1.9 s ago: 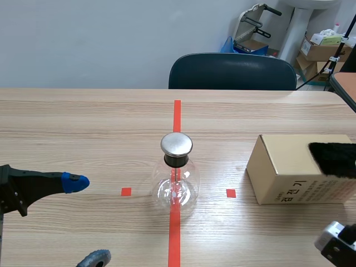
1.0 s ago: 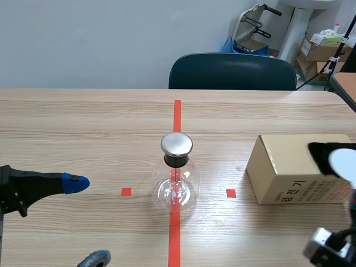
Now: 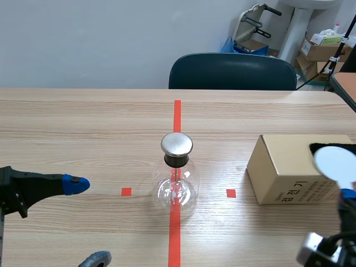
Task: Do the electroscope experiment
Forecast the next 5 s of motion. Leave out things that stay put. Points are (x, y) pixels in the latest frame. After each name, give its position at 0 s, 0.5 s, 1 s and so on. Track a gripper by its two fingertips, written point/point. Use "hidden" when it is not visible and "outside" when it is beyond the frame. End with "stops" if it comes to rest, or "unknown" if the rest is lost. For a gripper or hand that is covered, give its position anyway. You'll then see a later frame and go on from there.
white round paddle: (338, 165) (345, 165) (352, 165) (353, 165) (349, 152) (337, 120) (307, 100) (272, 107) (249, 115) (247, 125) (248, 127)
robot's left gripper: (87, 188)/(105, 248) (86, 188)/(105, 246) (86, 188)/(105, 246) (89, 187)/(109, 245) (92, 187)/(112, 243) (124, 212)/(132, 227) (149, 214)/(154, 221) (153, 213)/(154, 214) (154, 204)/(155, 205) (154, 201)/(155, 201) (156, 200)/(157, 201)
robot's right gripper: (353, 197)/(354, 197) outside outside outside outside outside (309, 128)/(309, 127) (268, 129)/(269, 128) (244, 142)/(244, 141) (246, 151)/(246, 150) (247, 155)/(247, 154)

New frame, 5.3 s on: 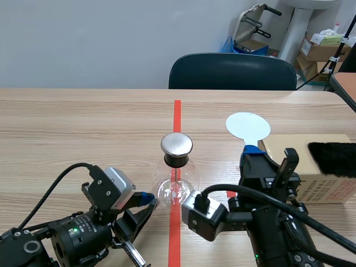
white round paddle: (248, 129) (248, 129) (249, 129) (251, 129) (251, 129) (251, 129) (251, 128) (238, 126) (210, 131) (188, 140) (181, 144)
robot's right gripper: (247, 155)/(247, 154) (248, 155)/(248, 154) (248, 155)/(248, 154) (250, 155)/(250, 154) (250, 155)/(250, 154) (250, 155)/(250, 154) (250, 155)/(250, 154) (239, 154)/(240, 154) (218, 159)/(218, 158) (196, 172)/(196, 172) (193, 175)/(193, 174)

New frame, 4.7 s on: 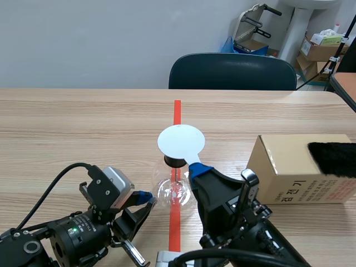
white round paddle: (182, 144) (181, 145) (207, 136) (259, 131) (277, 130) (236, 132) (190, 141) (180, 145) (180, 145) (220, 134) (270, 130)
robot's right gripper: (194, 175)/(194, 174) (193, 175)/(193, 174) (216, 165)/(216, 165) (261, 157)/(261, 156) (276, 156)/(276, 156) (239, 159)/(239, 158) (200, 171)/(200, 171) (193, 175)/(193, 174) (193, 175)/(193, 174) (221, 164)/(221, 163) (273, 156)/(274, 156)

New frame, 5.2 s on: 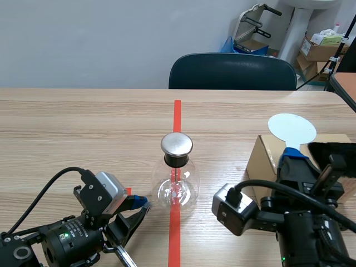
white round paddle: (292, 131) (295, 131) (295, 131) (295, 131) (295, 131) (259, 131) (205, 137) (185, 143) stops
robot's right gripper: (287, 157)/(288, 156) (290, 157)/(290, 156) (290, 157)/(290, 156) (290, 157)/(290, 156) (290, 157)/(290, 156) (257, 157)/(257, 156) (208, 168)/(208, 167) (196, 174)/(196, 173) stops

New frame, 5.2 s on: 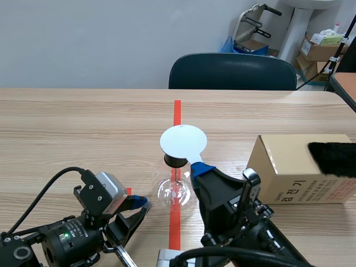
white round paddle: (184, 144) (184, 144) (184, 144) (184, 144) (205, 137) (241, 131) (272, 129) (246, 131) (215, 135) (199, 140) (184, 144)
robot's right gripper: (196, 174)/(196, 173) (196, 174)/(196, 173) (196, 174)/(196, 173) (196, 174)/(196, 173) (197, 173)/(197, 173) (244, 158)/(244, 158) (276, 156)/(276, 156) (252, 157)/(252, 157) (205, 170)/(205, 169) (193, 175)/(193, 175) (193, 175)/(193, 175)

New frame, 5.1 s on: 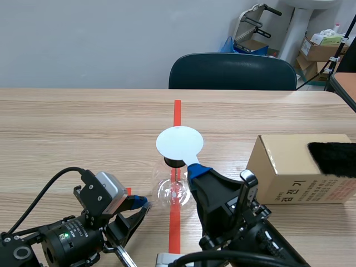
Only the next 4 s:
white round paddle: (181, 145) (222, 134) (267, 130) (238, 133) (202, 138) (180, 145) (198, 140) (215, 135) (229, 131)
robot's right gripper: (193, 175)/(193, 175) (224, 163)/(225, 162) (272, 156)/(273, 156) (245, 158)/(245, 158) (204, 170)/(204, 169) (193, 176)/(193, 175) (193, 176)/(193, 175) (201, 171)/(201, 171) (241, 159)/(241, 158)

